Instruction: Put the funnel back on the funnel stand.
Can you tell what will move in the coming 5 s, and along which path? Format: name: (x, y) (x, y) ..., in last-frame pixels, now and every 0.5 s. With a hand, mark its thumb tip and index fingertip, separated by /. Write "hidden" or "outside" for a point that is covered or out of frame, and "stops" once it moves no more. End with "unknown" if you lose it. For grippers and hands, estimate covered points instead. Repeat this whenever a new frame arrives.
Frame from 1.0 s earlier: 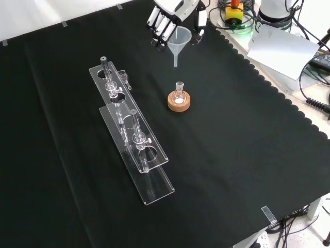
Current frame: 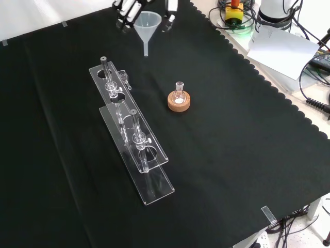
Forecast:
translucent plastic funnel: (146, 27) (130, 22) (109, 31) (100, 35) (98, 38) (98, 45) (98, 53) (100, 60) (101, 66) stops
white five-fingered robot hand: (165, 30)/(127, 30) (147, 26)/(109, 25) (127, 35)/(89, 35) (118, 39)/(79, 40) (116, 42)/(78, 43) (116, 49)/(78, 52) (116, 55)/(79, 59) (117, 61)/(80, 66) (119, 63)/(83, 69) (128, 52)/(88, 54) (137, 40)/(93, 39)

